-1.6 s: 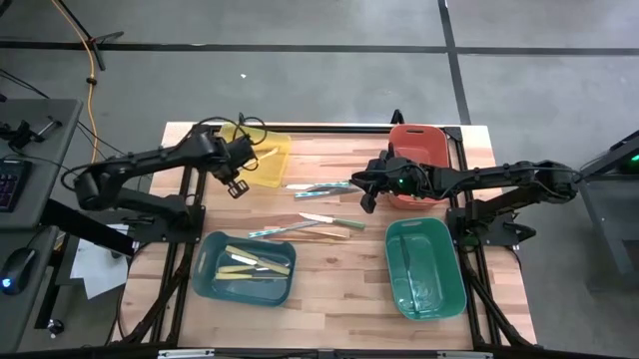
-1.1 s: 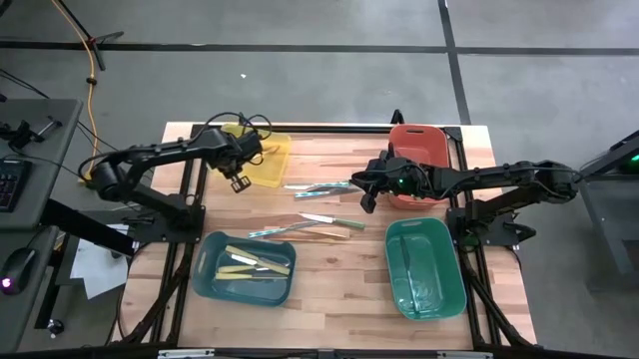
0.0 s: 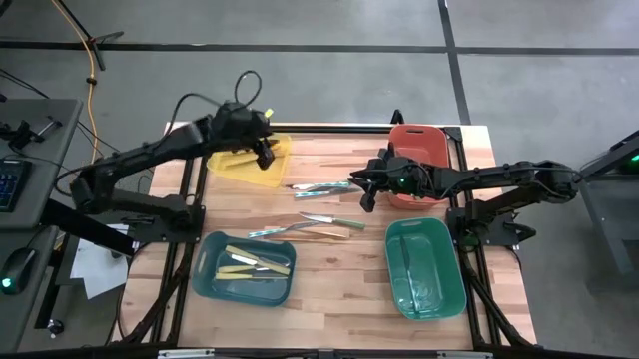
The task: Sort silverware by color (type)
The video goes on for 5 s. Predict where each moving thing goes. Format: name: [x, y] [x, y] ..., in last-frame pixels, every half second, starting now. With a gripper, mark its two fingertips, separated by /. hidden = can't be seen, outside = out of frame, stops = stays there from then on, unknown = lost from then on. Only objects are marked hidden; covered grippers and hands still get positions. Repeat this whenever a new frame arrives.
knife with teal patterned handle: [318, 185] [318, 185] [318, 185] [318, 185] [318, 185] [318, 185] [318, 182] [318, 182] [318, 176] [318, 168] [322, 148]
robot's left gripper: [273, 134]/[277, 141] [291, 176]/[292, 184] [290, 173]/[291, 181] [285, 174]/[286, 182] [283, 174]/[284, 182] [283, 174]/[284, 183] [283, 175]/[284, 183] [283, 175]/[284, 183] [272, 174]/[273, 182] [267, 172]/[268, 180] [266, 170]/[269, 177]
robot's right gripper: [348, 178]/[350, 174] [347, 176]/[349, 173] [341, 174]/[342, 171] [339, 193]/[339, 184] [342, 186]/[343, 177] [341, 190]/[342, 181] [342, 185]/[342, 183] [345, 184]/[346, 182] [353, 185]/[353, 183] [342, 173]/[343, 171] [347, 163]/[347, 161]

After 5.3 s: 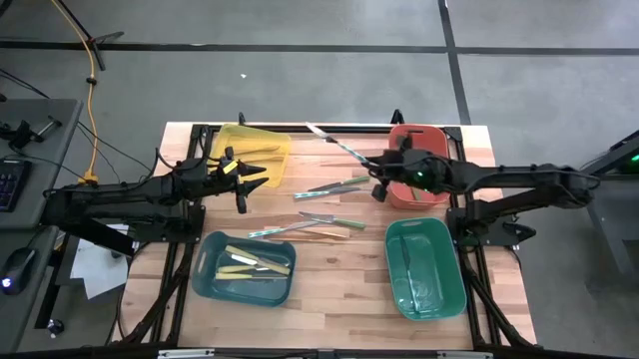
knife with teal patterned handle: [338, 145] [351, 139] [360, 134] [360, 135] [359, 135] [360, 141] [353, 163] [385, 222] [416, 255] [422, 262] [415, 268]
robot's right gripper: [363, 161]/[364, 159] [387, 152]/[389, 151] [389, 150]/[390, 148] [389, 150]/[390, 148] [385, 157]/[386, 156] [386, 168]/[387, 167] [383, 181]/[384, 179] [411, 247]/[412, 245] [456, 284]/[457, 282] [455, 289]/[457, 287] [440, 293]/[442, 292]

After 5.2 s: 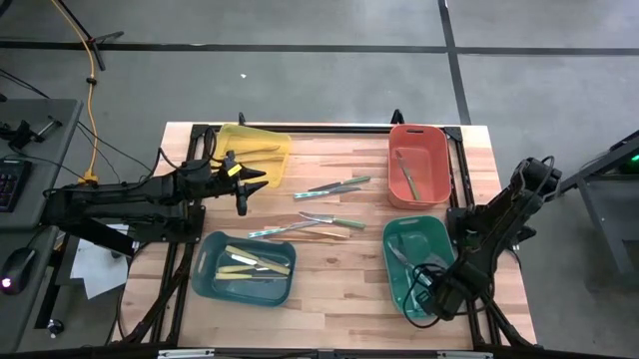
robot's left gripper: [266, 174]/[268, 181] [266, 174]/[268, 181] [266, 174]/[268, 181] [266, 174]/[268, 181] [271, 177]/[272, 185] [286, 182]/[286, 190] [287, 181]/[287, 189] [295, 180]/[296, 187] [309, 191]/[310, 198] [302, 190]/[304, 196] [299, 193]/[301, 200]
robot's right gripper: [438, 295]/[439, 294] [437, 295]/[443, 291] [437, 297]/[443, 292] [402, 238]/[407, 232] [346, 213]/[350, 206] [339, 181]/[341, 174] stops

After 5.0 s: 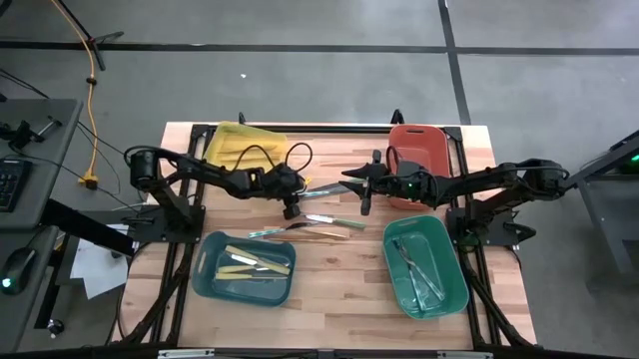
knife with teal patterned handle: [327, 192] [326, 194] [324, 194] [324, 194] [321, 188] [314, 179] [304, 173] [314, 177] [322, 180] stops
robot's left gripper: [299, 193]/[301, 200] [306, 195]/[309, 201] [298, 198]/[300, 205] [297, 199]/[298, 204] [296, 194]/[296, 195] [290, 182]/[290, 183] [290, 176]/[291, 177] [305, 185]/[305, 187] [313, 189]/[313, 190] stops
robot's right gripper: [339, 181]/[341, 174] [339, 181]/[341, 174] [339, 182]/[341, 174] [339, 181]/[341, 174] [339, 181]/[341, 173] [340, 179]/[342, 171] [339, 179]/[340, 171] [333, 186]/[334, 174] [321, 185]/[323, 171] [322, 183]/[323, 175] [318, 180]/[319, 175]

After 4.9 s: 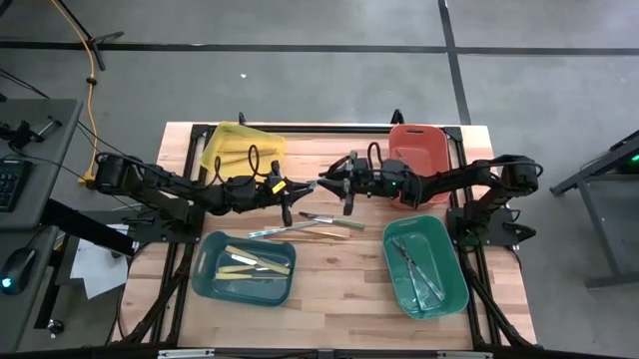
knife with teal patterned handle: [321, 177] [321, 177] [323, 177] [334, 177] [348, 188] [394, 230] [422, 266] [422, 275] [420, 275] stops
robot's left gripper: [313, 187]/[313, 188] [312, 185]/[312, 187] [308, 184]/[309, 189] [284, 176]/[286, 181] [278, 175]/[280, 180] stops
robot's right gripper: [318, 181]/[319, 175] [318, 178]/[318, 177] [320, 178]/[320, 178] [335, 174]/[335, 174] [335, 187]/[335, 186] [385, 224]/[386, 224] [426, 264]/[427, 263] [427, 269]/[427, 269] [424, 267]/[425, 266] [422, 270]/[425, 266] [418, 284]/[424, 275]

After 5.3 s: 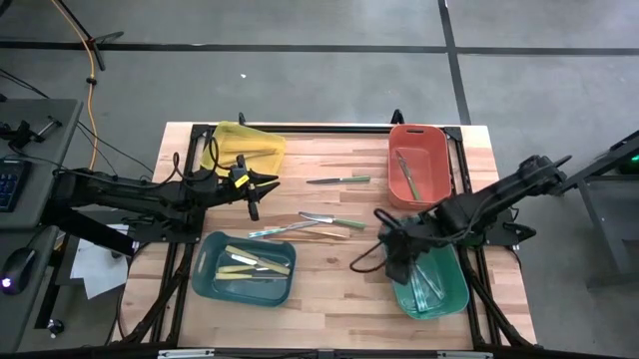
robot's right gripper: [388, 266]/[391, 256] [348, 202]/[351, 190] [349, 189]/[352, 178] [335, 190]/[337, 178] [335, 191]/[337, 179] [334, 204]/[336, 193] [334, 223]/[335, 213] [335, 227]/[337, 217] [339, 223]/[339, 221] stops

